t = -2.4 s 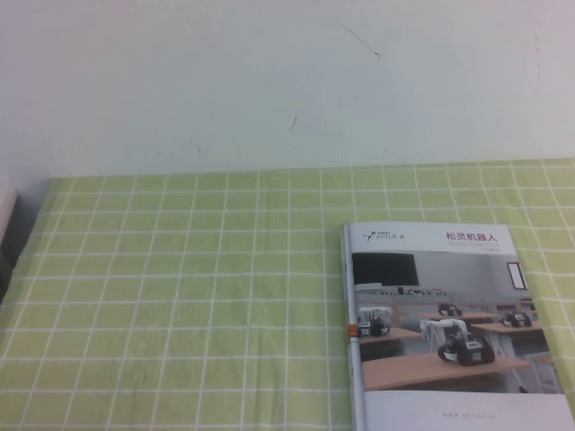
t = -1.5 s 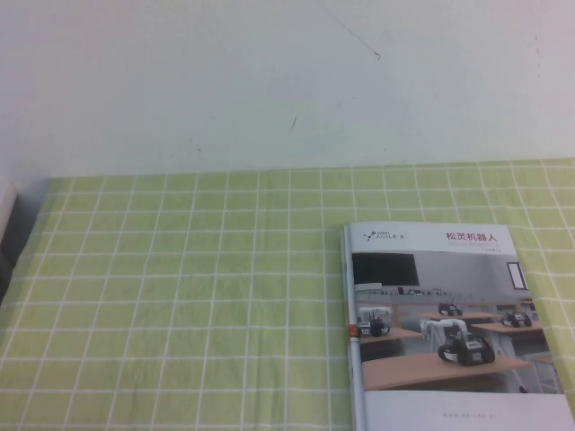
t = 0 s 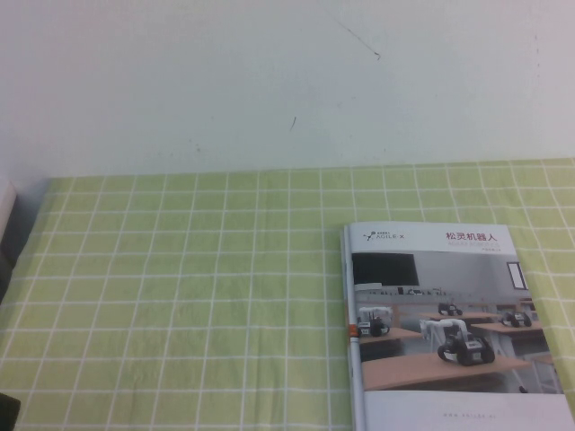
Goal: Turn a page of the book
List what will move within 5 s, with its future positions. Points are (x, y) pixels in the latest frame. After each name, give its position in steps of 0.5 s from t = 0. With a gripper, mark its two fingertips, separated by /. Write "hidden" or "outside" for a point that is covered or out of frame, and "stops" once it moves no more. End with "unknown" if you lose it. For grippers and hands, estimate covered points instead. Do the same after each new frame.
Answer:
robot's left gripper: outside outside (81, 311)/(81, 311) (142, 271)/(142, 272) (330, 294)/(331, 294) (353, 308)/(353, 308) (378, 325)/(378, 325) (379, 327)/(379, 327) stops
robot's right gripper: outside outside outside outside outside outside outside outside outside outside (548, 328)/outside

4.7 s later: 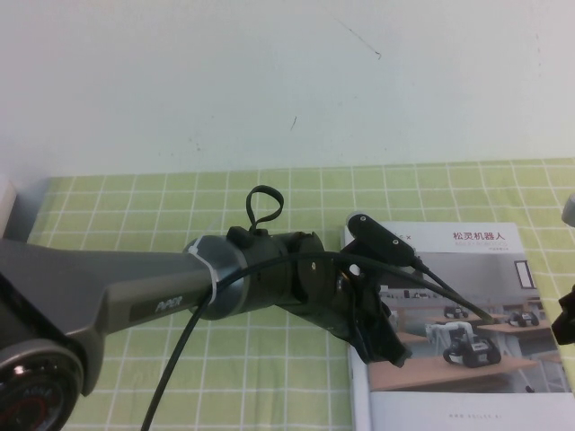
robot's right gripper: (569, 324)/outside (541, 333)/(571, 334) (540, 335)/(570, 338) (535, 330)/(565, 335) (534, 329)/(564, 334) (537, 329)/(562, 334) (545, 330)/(559, 333) (551, 308)/(552, 308) (537, 320)/(544, 321) (551, 348)/(570, 350) (551, 347)/(571, 350)

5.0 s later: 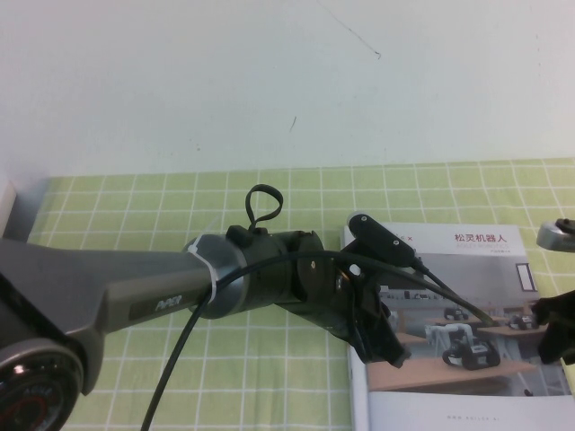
AgileX robotics booklet: (459, 330) (459, 330) (459, 330) (458, 329) (456, 325) stops
robot's right gripper: (551, 347)/(571, 350) (550, 339)/(570, 342) (541, 345)/(560, 348) (544, 336)/(561, 338) (549, 325)/(550, 325) (546, 322)/(548, 322) (524, 281)/(525, 281) (522, 282)/(523, 282) (509, 273)/(510, 273) (521, 289)/(526, 289) (515, 320)/(522, 320)

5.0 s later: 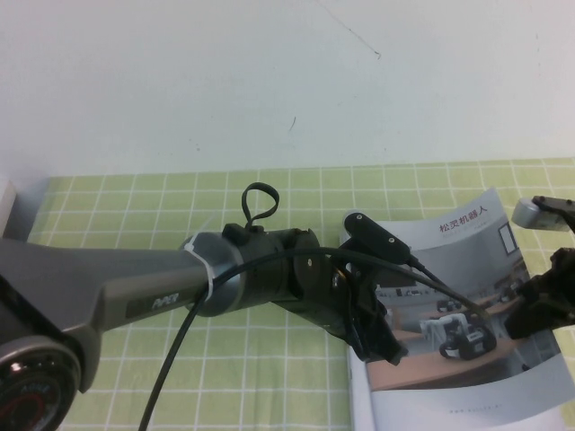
AgileX robotics booklet: (455, 321) (457, 321) (460, 320) (461, 320) (461, 320) (461, 320) (461, 320) (460, 317) (458, 314) (452, 312) (384, 304)
robot's left gripper: (379, 331)/(379, 331) (380, 328)/(380, 329) (380, 328)/(380, 329) (380, 328)/(380, 329) (380, 328)/(380, 329) (379, 328)/(379, 328) (379, 328)/(379, 328) (379, 328)/(379, 328) (379, 328)/(379, 328) (374, 310)/(374, 310) (350, 208)/(350, 208)
robot's right gripper: (515, 320)/(522, 320) (559, 307)/(566, 306) (567, 298)/(570, 298) (536, 306)/(562, 302) (532, 305)/(557, 302) (526, 307)/(549, 305) (530, 298)/(549, 297) (534, 286)/(540, 286) (505, 252)/(505, 252) (463, 238)/(463, 239) (429, 233)/(430, 233)

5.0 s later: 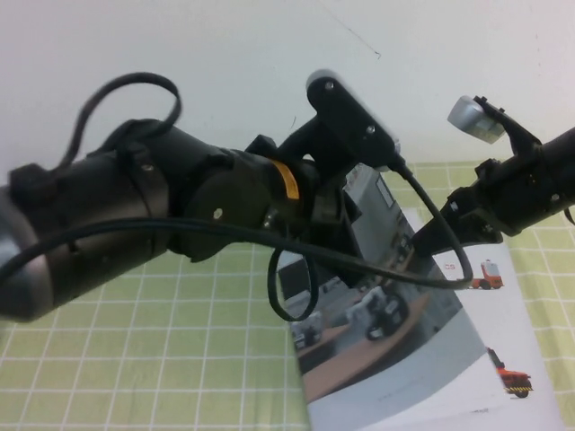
AgileX robotics booklet: (384, 304) (355, 287) (348, 283) (342, 272) (336, 262) (336, 273) (332, 271) (330, 269) stops
robot's left gripper: (350, 208)/(350, 208) (456, 329)/(456, 329) (526, 392)/(527, 392) (484, 354)/(484, 354) (410, 314)/(410, 314) (390, 299)/(390, 299) (386, 289)/(386, 289) (375, 278)/(375, 278) (377, 274)/(378, 275) (377, 274)/(377, 274) (381, 270)/(381, 271)
robot's right gripper: (429, 233)/(430, 233) (420, 234)/(420, 234) (413, 232)/(413, 232) (411, 222)/(411, 222) (412, 216)/(412, 216) (396, 208)/(404, 209) (394, 206)/(406, 207) (426, 201)/(427, 201) (481, 220)/(481, 220) (441, 233)/(441, 233) (418, 235)/(418, 235)

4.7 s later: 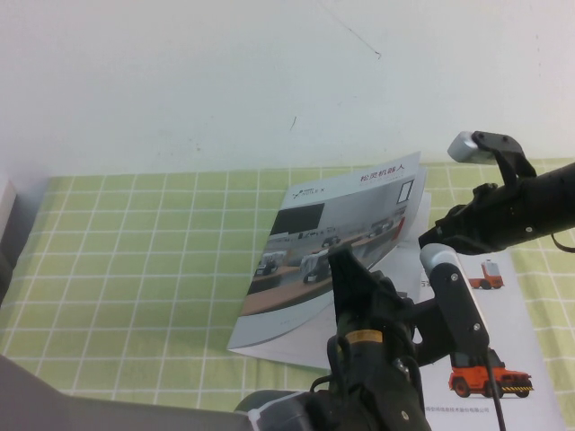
AgileX robotics booklet: (329, 268) (326, 265) (300, 251) (264, 243) (255, 256) (273, 267) (290, 279) (301, 286) (312, 293) (346, 308) (367, 336)
white brochure with orange trucks: (447, 332) (447, 332) (447, 332) (447, 332) (447, 332) (447, 332) (447, 332) (447, 332) (460, 340) (499, 362) (523, 395)
robot's left gripper: (379, 272)/(379, 272) (380, 269)/(380, 269) (321, 227)/(321, 228) (221, 205)/(221, 205) (170, 234)/(170, 234) (182, 289)/(182, 289) (222, 321)/(222, 321) (250, 261)/(250, 261) (206, 198)/(206, 198) (204, 200)/(204, 200) (212, 202)/(212, 202)
robot's right gripper: (434, 234)/(434, 234) (412, 246)/(412, 246) (407, 254)/(407, 254) (407, 256)/(407, 256) (408, 262)/(408, 262) (434, 241)/(434, 241) (383, 265)/(383, 265) (367, 256)/(367, 256) (378, 273)/(378, 273) (417, 302)/(417, 302) (441, 324)/(441, 324)

